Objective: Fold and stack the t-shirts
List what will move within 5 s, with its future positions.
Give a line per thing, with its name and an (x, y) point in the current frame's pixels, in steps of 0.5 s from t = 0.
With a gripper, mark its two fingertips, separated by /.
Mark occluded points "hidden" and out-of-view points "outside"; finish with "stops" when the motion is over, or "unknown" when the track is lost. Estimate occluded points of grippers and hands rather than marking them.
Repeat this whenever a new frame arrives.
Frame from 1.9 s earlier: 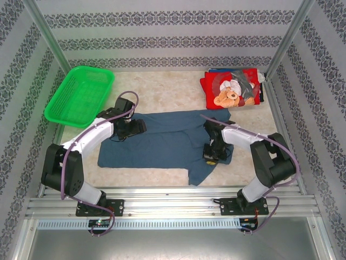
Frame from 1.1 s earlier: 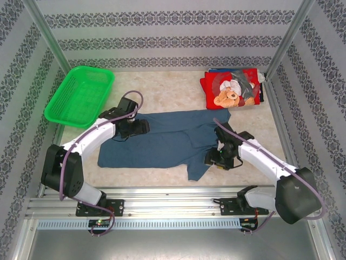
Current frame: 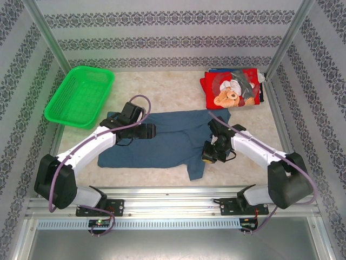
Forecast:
robot's left gripper: (142, 132)/(156, 132) (142, 131)/(157, 131) (143, 132)/(158, 132) (141, 131)/(156, 132) (130, 141)/(144, 138) (116, 155)/(129, 148) (111, 160)/(124, 151) (103, 168)/(115, 157) (97, 172)/(108, 160) (98, 169)/(105, 160) (100, 167)/(102, 164)
robot's right gripper: (203, 161)/(203, 161) (197, 148)/(197, 148) (192, 138)/(199, 141) (189, 148)/(196, 150) (183, 151)/(191, 149) (186, 152)/(191, 149) (189, 152)/(190, 152) (193, 144)/(194, 143) (200, 141)/(201, 140) (208, 137)/(208, 137) (219, 139)/(219, 139)

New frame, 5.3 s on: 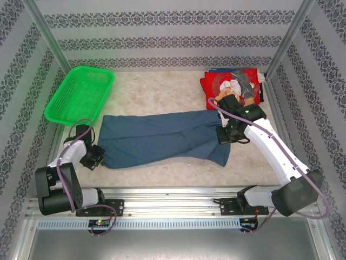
blue t-shirt: (162, 138) (167, 135) (170, 133) (170, 132) stops
robot's left gripper: (103, 160)/(103, 160) (105, 146)/(105, 145) (106, 133)/(106, 133) (106, 127)/(106, 127) (107, 127)/(107, 126) (107, 124)/(107, 124) (107, 124)/(107, 124) (107, 126)/(108, 125) (104, 128)/(111, 119) (106, 127)/(114, 116) (108, 146)/(118, 134)
robot's right gripper: (223, 140)/(224, 140) (231, 139)/(231, 139) (227, 130)/(228, 130) (225, 123)/(226, 122) (222, 120)/(223, 120) (218, 114)/(218, 113) (212, 109)/(212, 109) (207, 106)/(207, 106) (203, 102)/(203, 102) (197, 100)/(207, 96) (220, 141)/(233, 146)

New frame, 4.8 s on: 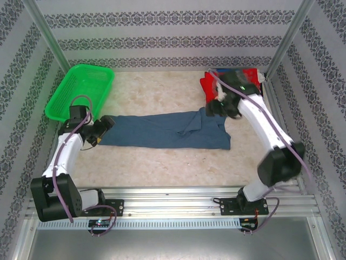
blue t-shirt: (168, 130) (168, 130) (168, 130) (168, 130) (168, 130) (169, 129) (169, 129) (169, 129) (169, 129) (166, 130) (157, 131)
robot's left gripper: (105, 136)/(115, 123) (108, 145)/(118, 134) (106, 138)/(116, 127) (109, 132)/(120, 123) (121, 129)/(135, 124) (119, 141)/(136, 136) (108, 155)/(123, 144) (108, 140)/(121, 130) (120, 125)/(128, 122) (114, 140)/(121, 137) (108, 155)/(115, 150)
robot's right gripper: (208, 114)/(222, 114) (218, 141)/(228, 147) (197, 126)/(204, 130) (194, 122)/(197, 124) (189, 106)/(191, 107) (191, 105)/(199, 110) (215, 143)/(224, 150) (208, 135)/(220, 142) (195, 120)/(211, 126) (189, 122)/(206, 125) (178, 112)/(194, 116)

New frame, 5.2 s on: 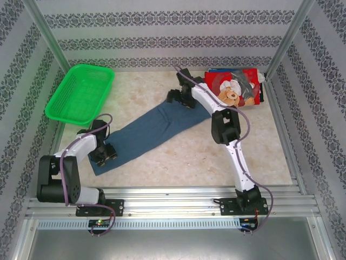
blue t-shirt: (151, 131) (148, 131) (147, 129) (147, 127) (148, 128) (162, 129) (162, 129) (162, 129) (161, 129) (159, 129) (156, 129)
robot's left gripper: (108, 162)/(116, 157) (111, 138)/(121, 131) (111, 140)/(119, 137) (113, 152)/(120, 150) (126, 160)/(133, 157) (148, 164)/(157, 159) (137, 151)/(149, 145) (132, 161)/(142, 157) (135, 162)/(144, 157) (138, 167)/(147, 161) (132, 173)/(144, 165)
robot's right gripper: (169, 102)/(185, 106) (166, 90)/(183, 95) (176, 113)/(186, 116) (179, 109)/(185, 112) (176, 95)/(184, 100) (181, 85)/(192, 92) (176, 104)/(190, 110) (171, 99)/(184, 104) (168, 100)/(181, 105) (155, 93)/(166, 99) (154, 94)/(167, 100)

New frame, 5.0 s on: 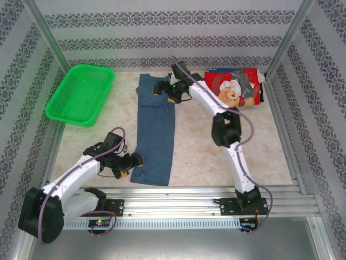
blue t-shirt: (156, 129) (156, 129) (156, 129) (156, 129) (156, 129) (156, 129) (156, 129) (156, 129) (157, 129) (158, 129) (158, 116)
robot's left gripper: (132, 173)/(145, 165) (124, 182)/(136, 173) (129, 186)/(138, 178) (129, 185)/(136, 178) (134, 176)/(140, 170) (131, 184)/(137, 178) (136, 180)/(141, 176) (138, 177)/(139, 175) (137, 178)/(138, 177) (138, 174)/(139, 173) (142, 147)/(143, 147)
robot's right gripper: (153, 94)/(166, 100) (164, 157)/(178, 161) (164, 177)/(173, 179) (162, 182)/(171, 184) (162, 182)/(171, 184) (164, 178)/(172, 180) (163, 178)/(172, 180) (165, 179)/(168, 180) (177, 180)/(177, 180) (178, 179)/(179, 179) (179, 151)/(179, 151)

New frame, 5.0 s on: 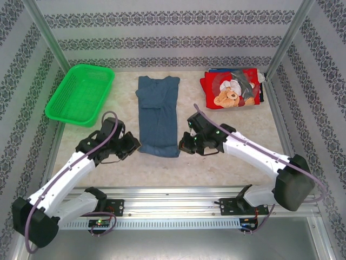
blue t-shirt: (158, 116) (158, 113) (158, 110) stops
robot's left gripper: (142, 146)/(142, 146) (141, 117)/(141, 117) (142, 110)/(142, 110) (144, 111)/(145, 110) (141, 103)/(149, 96) (143, 105)/(145, 104) (151, 119)/(152, 119) (154, 106)/(156, 104) (147, 92)/(155, 87) (139, 146)/(148, 139) (142, 145)/(150, 139)
robot's right gripper: (179, 150)/(179, 150) (175, 120)/(176, 120) (174, 111)/(174, 111) (174, 112)/(174, 112) (173, 101)/(179, 105) (172, 103)/(173, 104) (165, 117)/(165, 117) (165, 130)/(165, 130) (163, 120)/(168, 123) (172, 144)/(182, 148) (172, 144)/(181, 149)

